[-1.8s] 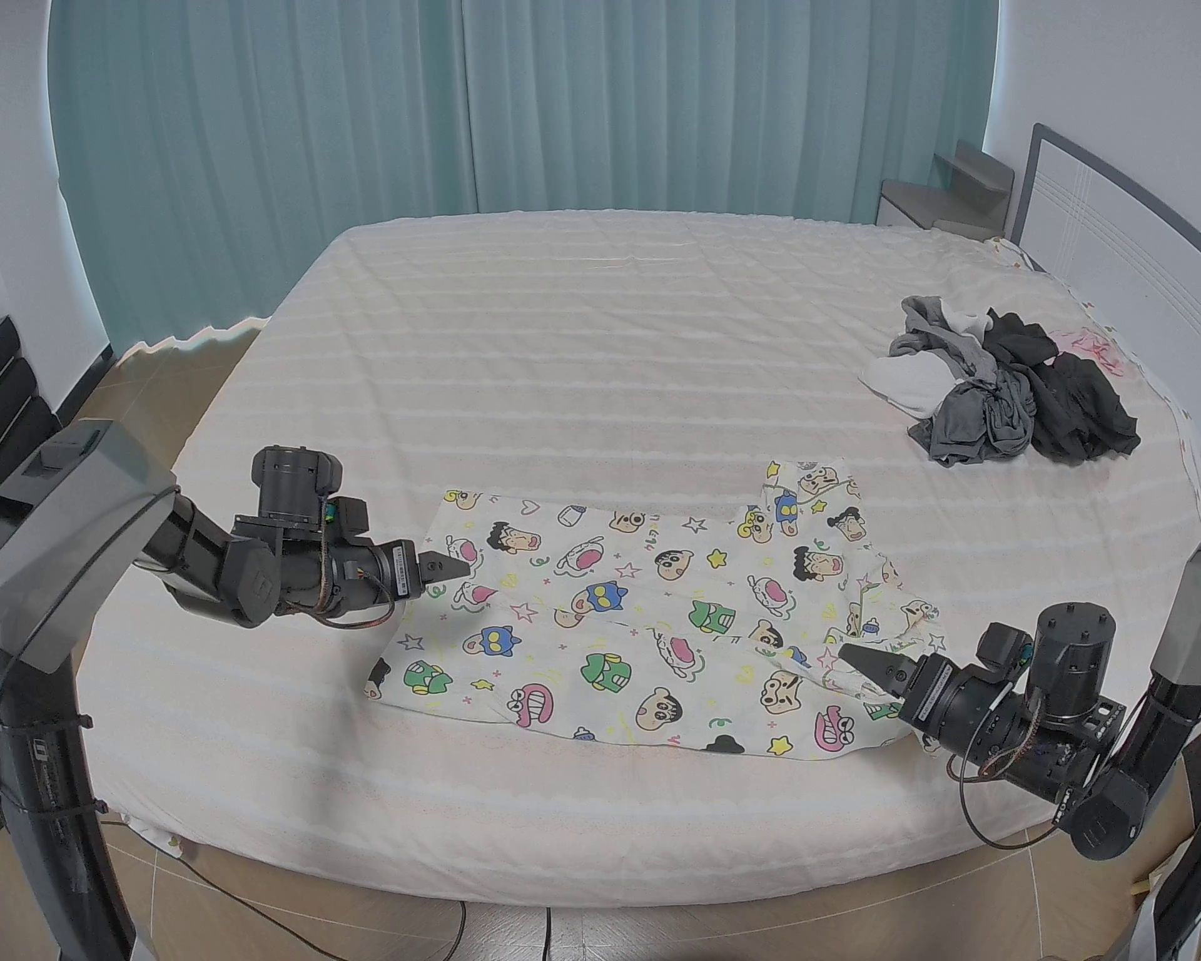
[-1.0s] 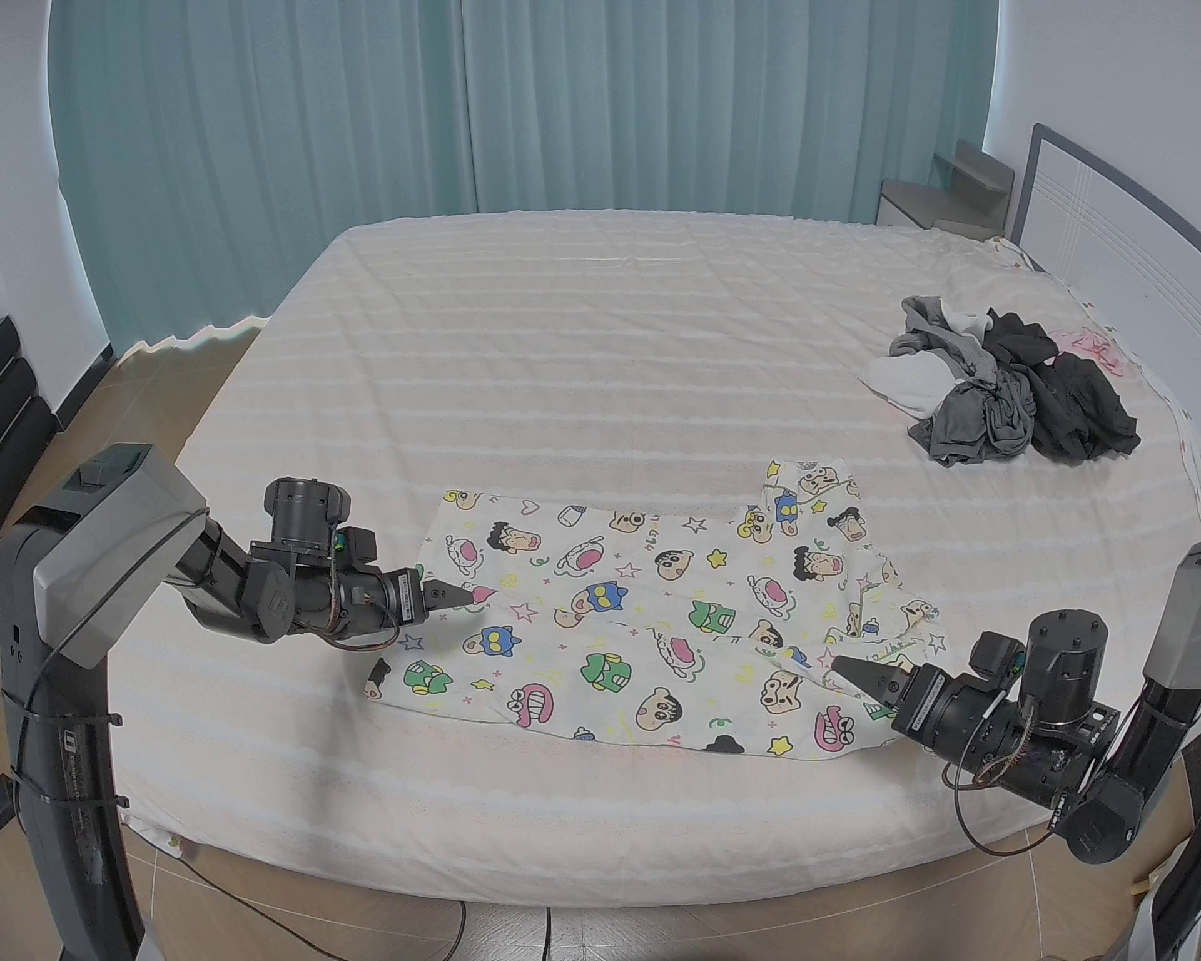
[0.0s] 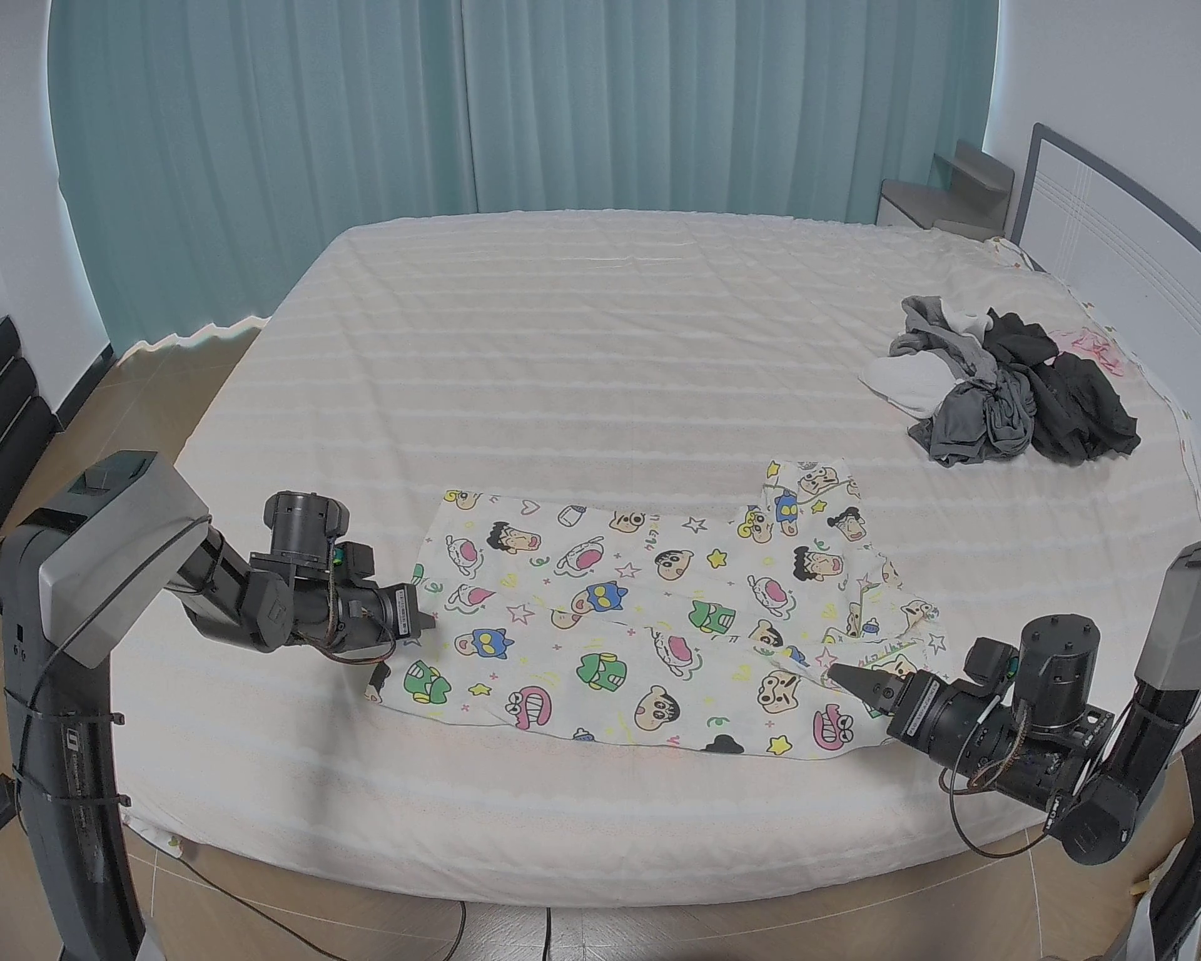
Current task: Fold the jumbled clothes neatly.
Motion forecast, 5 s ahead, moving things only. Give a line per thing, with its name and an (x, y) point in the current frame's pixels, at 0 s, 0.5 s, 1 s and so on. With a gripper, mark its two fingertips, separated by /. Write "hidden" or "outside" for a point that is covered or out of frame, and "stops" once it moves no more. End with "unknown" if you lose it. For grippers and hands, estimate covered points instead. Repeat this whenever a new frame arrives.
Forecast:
robot's left gripper: (426, 617)/(429, 617) (411, 645)/(414, 645) (405, 650)/(409, 650) (371, 661)/(437, 639) (345, 668)/(398, 605) (340, 694)/(386, 629) (344, 708)/(391, 644) (346, 717)/(393, 653) (349, 719)/(395, 657) (352, 727)/(399, 665) (355, 730)/(403, 668)
robot's right gripper: (835, 661)/(888, 694) (835, 662)/(888, 695) (834, 664)/(888, 697) (833, 646)/(886, 688) (825, 656)/(875, 702) (839, 646)/(880, 700) (852, 661)/(863, 676) (864, 658)/(866, 660) (857, 662)/(869, 678) (835, 629)/(866, 693) (838, 645)/(846, 666)

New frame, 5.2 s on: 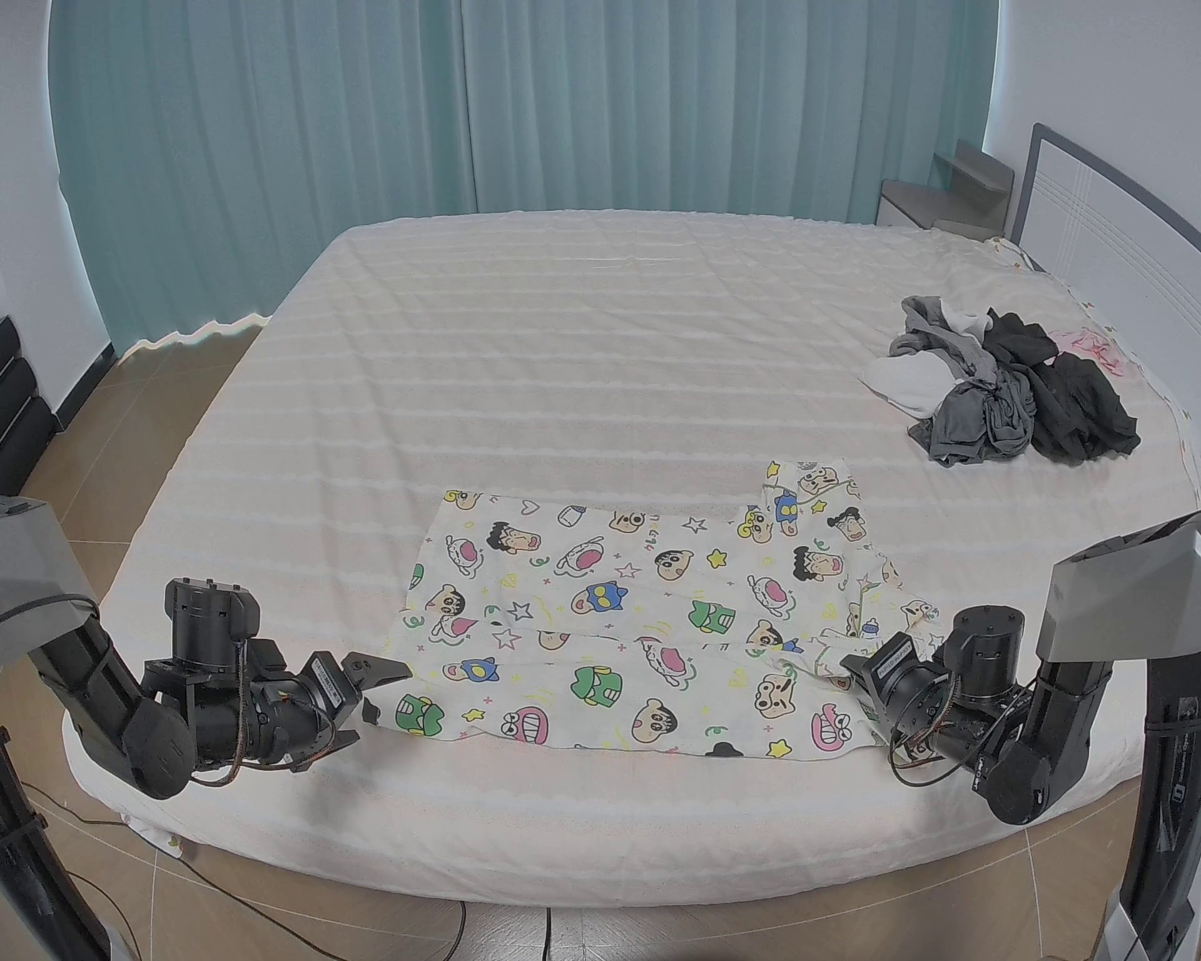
robot's left gripper: (355, 730)/(403, 669) (355, 732)/(403, 671) (360, 735)/(409, 675) (363, 740)/(413, 680) (364, 744)/(414, 684) (364, 745)/(414, 686) (365, 746)/(414, 686) (363, 741)/(413, 683) (366, 746)/(417, 688) stops
robot's right gripper: (845, 653)/(847, 657) (846, 633)/(848, 636) (852, 657)/(856, 658) (830, 706)/(838, 707) (799, 704)/(868, 741) (867, 652)/(907, 716) (858, 655)/(895, 717) (859, 658)/(885, 701) (886, 673)/(888, 676) (869, 676)/(902, 712) (866, 640)/(908, 696)

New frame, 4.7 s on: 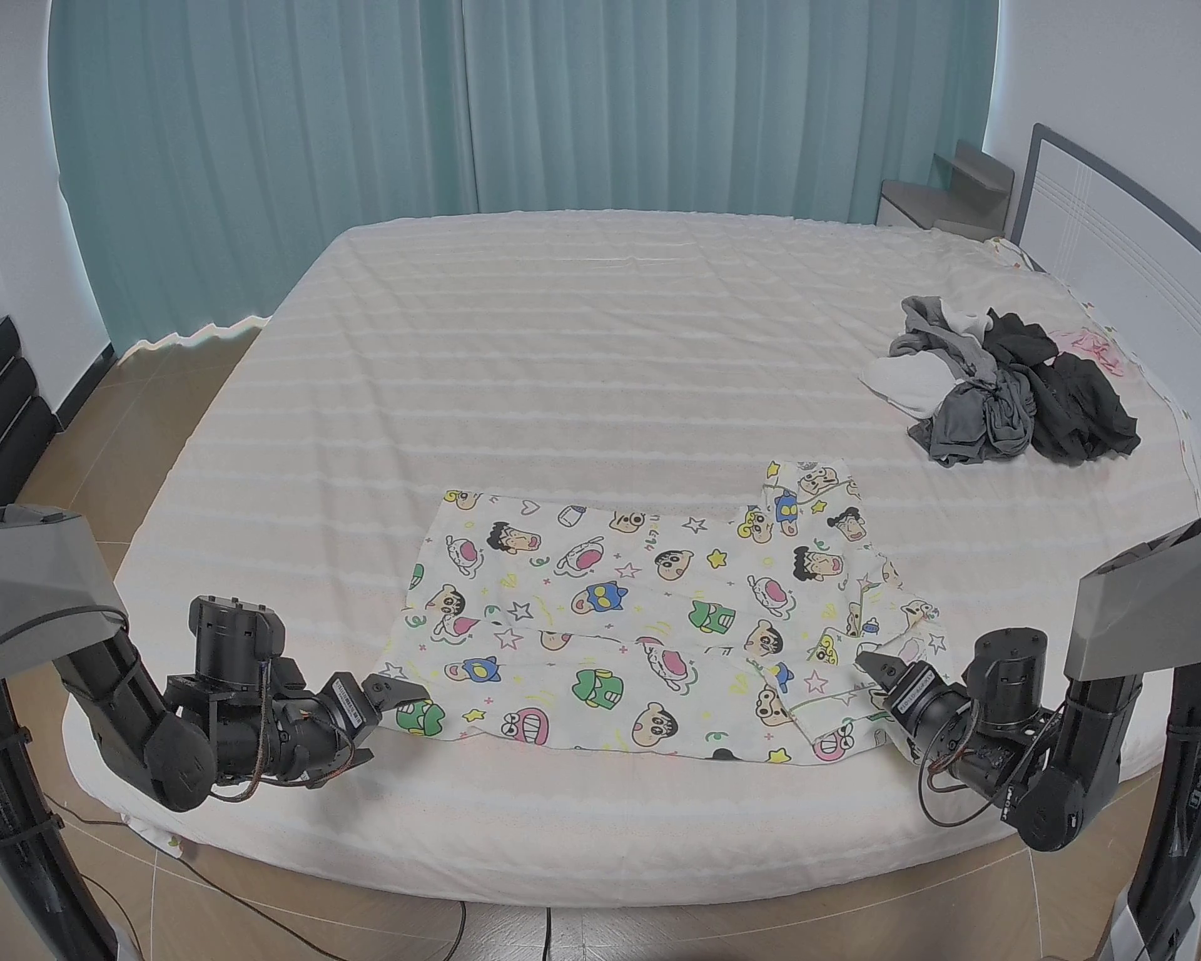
robot's right gripper: (862, 651)/(907, 705) (866, 643)/(906, 696) (896, 678)/(898, 681) (900, 697)/(902, 700) (886, 747)/(902, 760) (852, 695)/(907, 737) (757, 674)/(823, 711) (694, 685)/(766, 717) (671, 695)/(747, 721) (673, 634)/(752, 660) (677, 647)/(758, 672)

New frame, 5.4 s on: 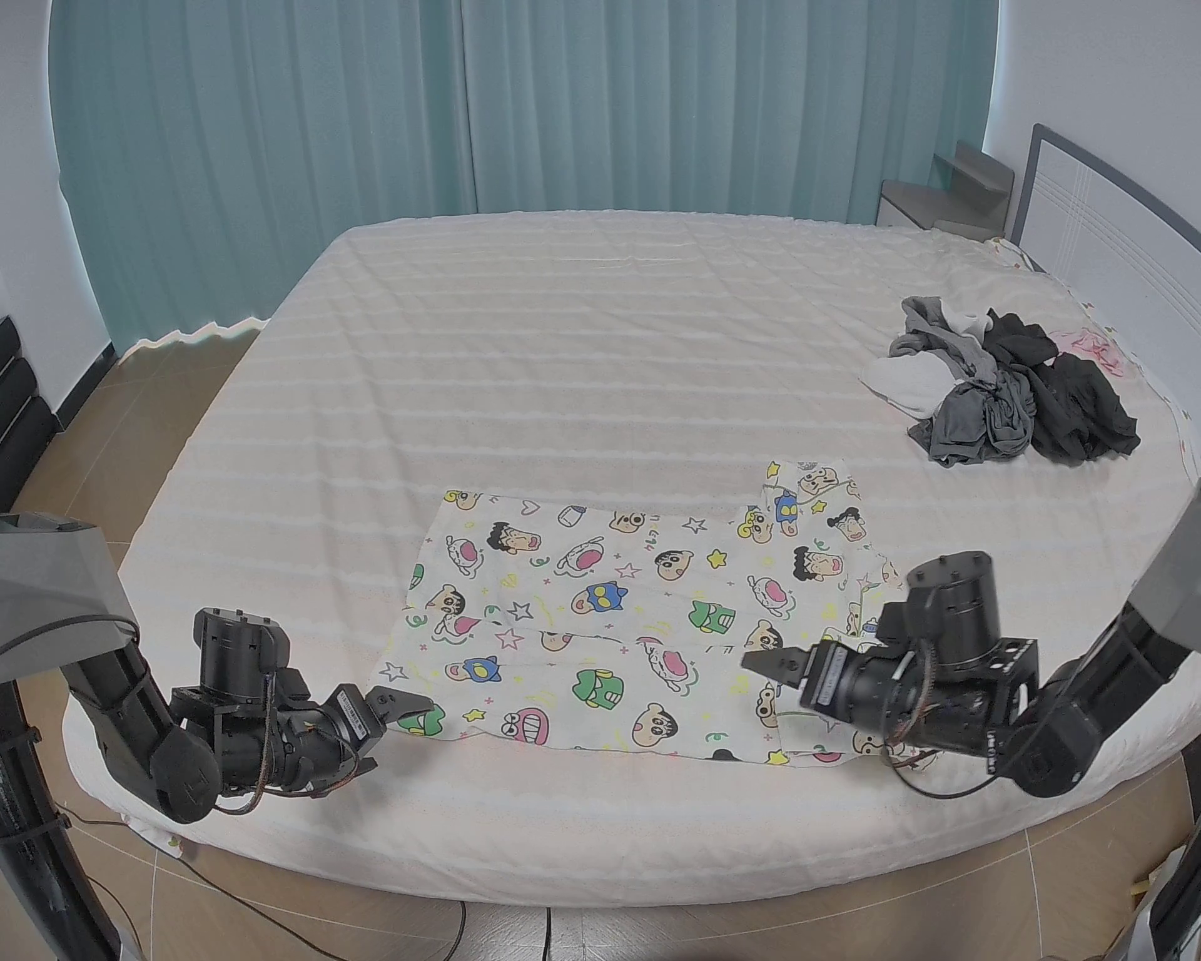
white cartoon-print shirt: (668, 629) (668, 629) (668, 629) (668, 629) (669, 629) (670, 629) (672, 629) (674, 646) (680, 690) (683, 717) (683, 717)
robot's left gripper: (374, 758)/(425, 702) (374, 759)/(426, 703) (375, 759)/(427, 704) (376, 760)/(428, 705) (375, 759)/(427, 704) (375, 760)/(428, 705) (375, 760)/(428, 704) (382, 745)/(432, 687) (384, 747)/(435, 689) (379, 710)/(432, 653) (373, 642)/(440, 605)
robot's right gripper: (746, 650)/(818, 684) (931, 671)/(981, 705) (948, 694)/(993, 731) (926, 696)/(972, 732) (943, 707)/(948, 712) (970, 692)/(971, 694) (980, 688)/(982, 690) (984, 644)/(986, 646) (985, 645)/(987, 647) (974, 655)/(976, 657) (965, 666)/(966, 668)

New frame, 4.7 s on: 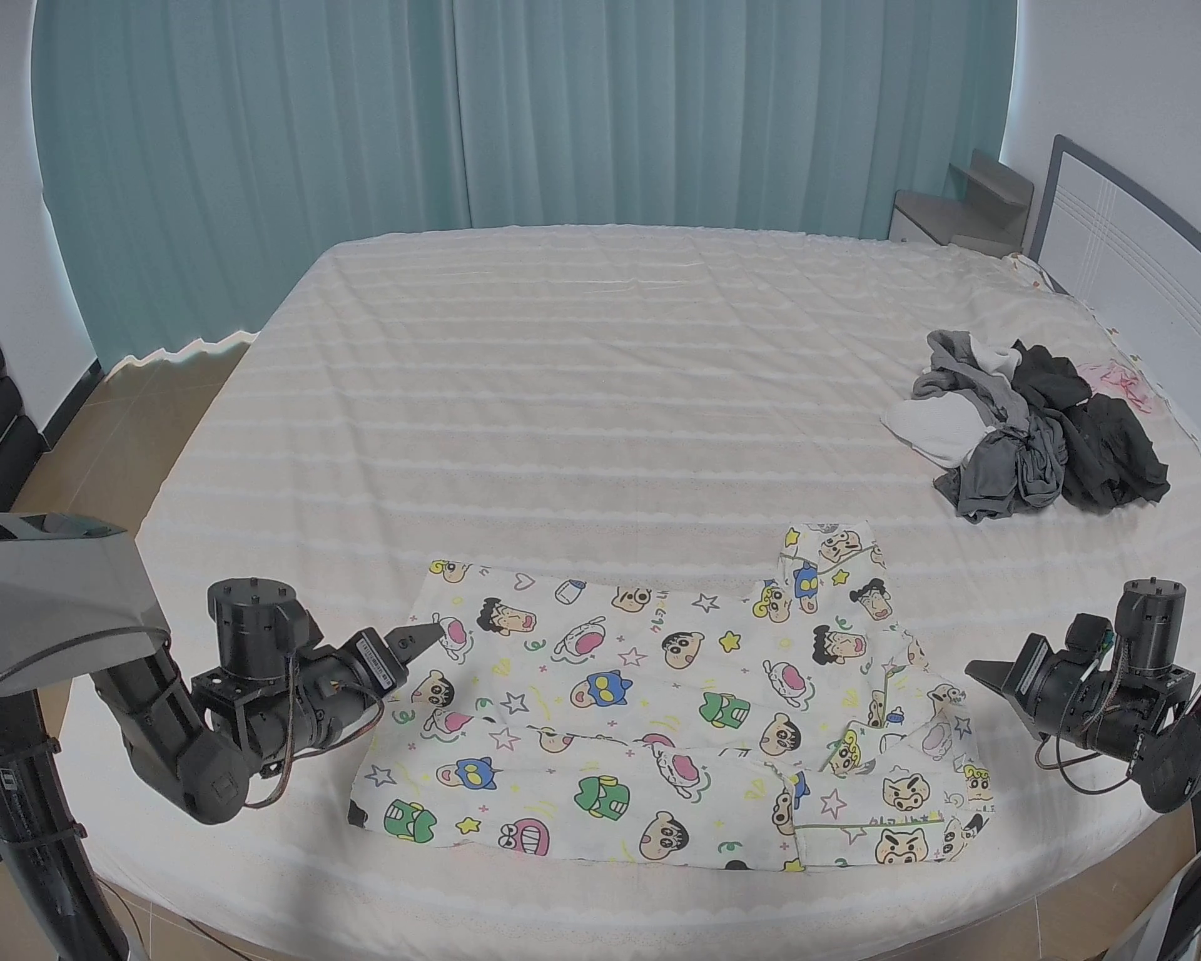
white cartoon-print shirt: (683, 717) (683, 717) (683, 717) (685, 737) (685, 741) (685, 741) (684, 741) (679, 738) stops
robot's left gripper: (376, 675)/(434, 626) (374, 613)/(441, 578) (379, 610)/(442, 569) (388, 583)/(453, 546) (394, 599)/(460, 584) (412, 603)/(477, 589) (456, 614)/(463, 613) (436, 599)/(439, 599) (433, 595)/(436, 594) (433, 595)/(436, 594) (429, 584)/(433, 583)
robot's right gripper: (971, 658)/(972, 660) (961, 672)/(963, 674) (953, 681)/(955, 683) (948, 686)/(950, 688) (945, 695)/(947, 697) (939, 698)/(941, 700) (928, 639)/(930, 641) (891, 560)/(924, 586) (843, 577)/(891, 609) (853, 588)/(858, 592) (873, 567)/(875, 568)

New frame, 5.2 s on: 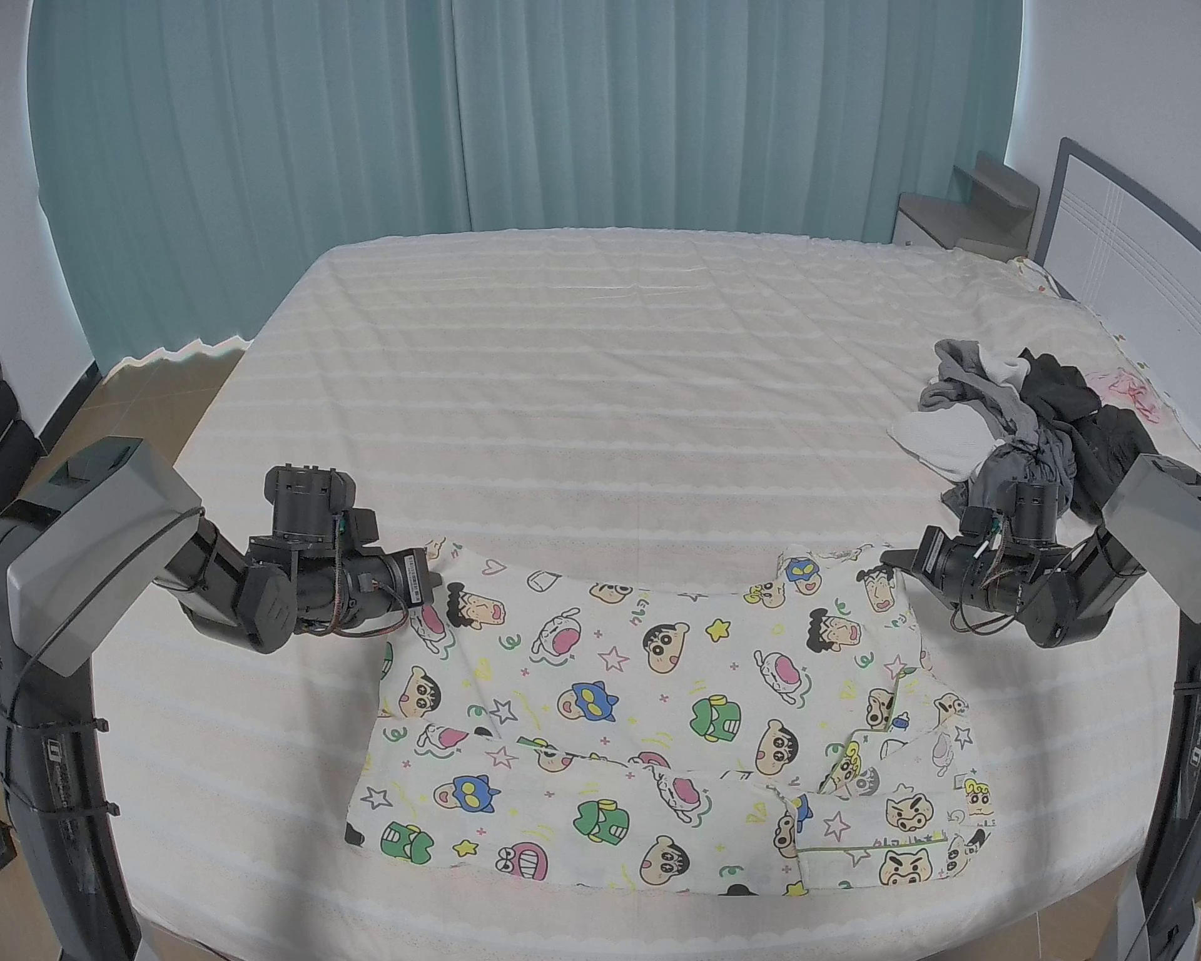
white cartoon-print shirt: (676, 730) (676, 734) (674, 744) (672, 755) (673, 772) (674, 783) stops
robot's left gripper: (427, 574)/(430, 574) (422, 584)/(426, 584) (421, 573)/(424, 573) (430, 596)/(433, 596) (423, 630)/(426, 630) (424, 676)/(427, 676) (410, 713)/(441, 715) (372, 703)/(437, 693) (354, 683)/(416, 661) (382, 646)/(439, 601) (387, 663)/(443, 619)
robot's right gripper: (884, 550)/(886, 551) (896, 561)/(897, 563) (919, 598)/(920, 599) (929, 613)/(930, 614) (930, 689)/(931, 690) (926, 750)/(927, 750) (920, 780)/(930, 777) (929, 775)/(966, 766) (947, 723)/(978, 721) (946, 722)/(968, 727) (945, 738)/(964, 739)

